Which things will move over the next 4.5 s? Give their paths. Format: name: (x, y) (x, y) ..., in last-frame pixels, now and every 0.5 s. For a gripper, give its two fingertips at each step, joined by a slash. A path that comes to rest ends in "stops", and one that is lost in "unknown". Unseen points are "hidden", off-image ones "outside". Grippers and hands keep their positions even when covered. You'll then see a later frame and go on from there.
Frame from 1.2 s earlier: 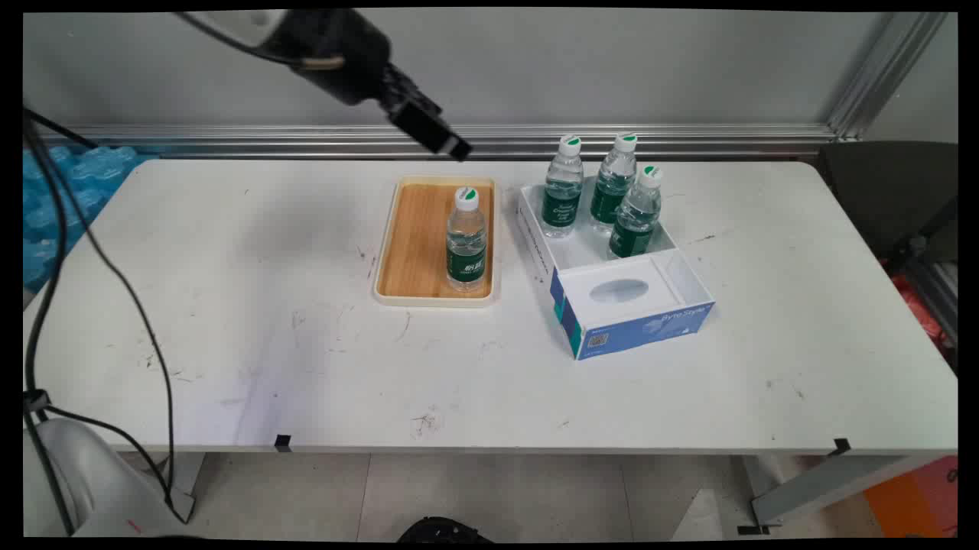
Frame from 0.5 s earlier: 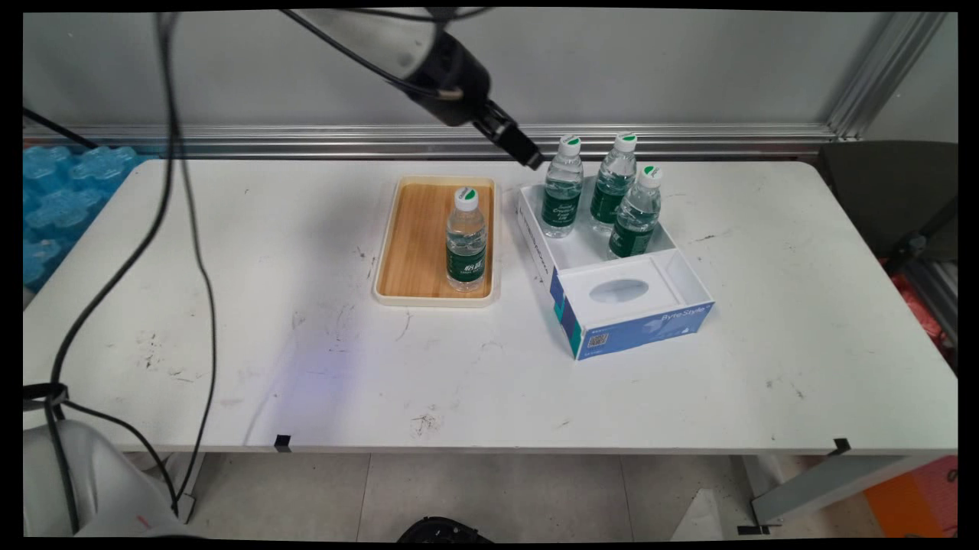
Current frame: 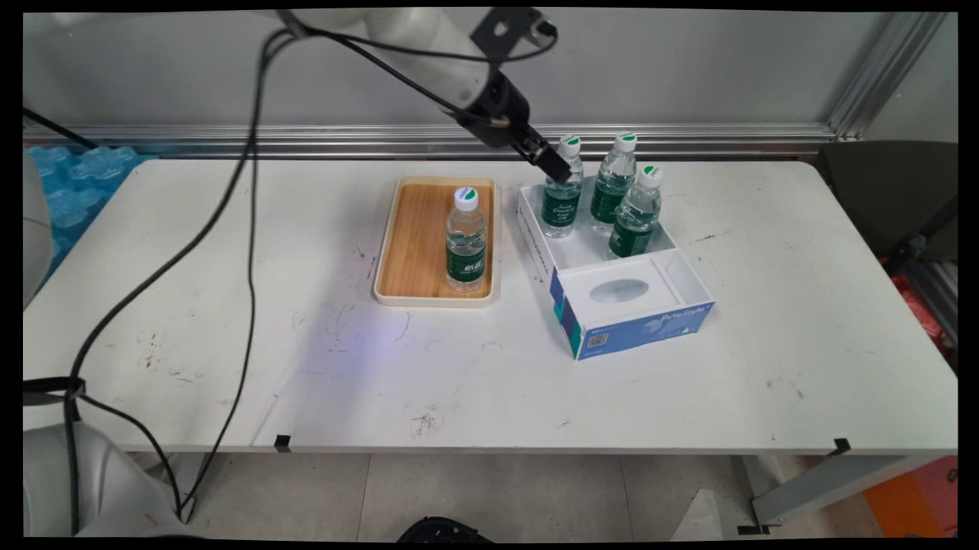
water bottle with green label: (563, 188) (563, 188) (564, 188) (565, 186) (566, 169) (560, 123) (519, 95) (476, 90) (454, 123) (451, 148)
robot gripper: (564, 177)/(564, 167) (582, 190)/(580, 177) (588, 197)/(584, 184) (588, 196)/(584, 183) (586, 177)/(583, 166) (581, 132)/(578, 123) (537, 103)/(540, 96) (488, 98)/(497, 94) (460, 134)/(473, 129) (454, 160)/(468, 153)

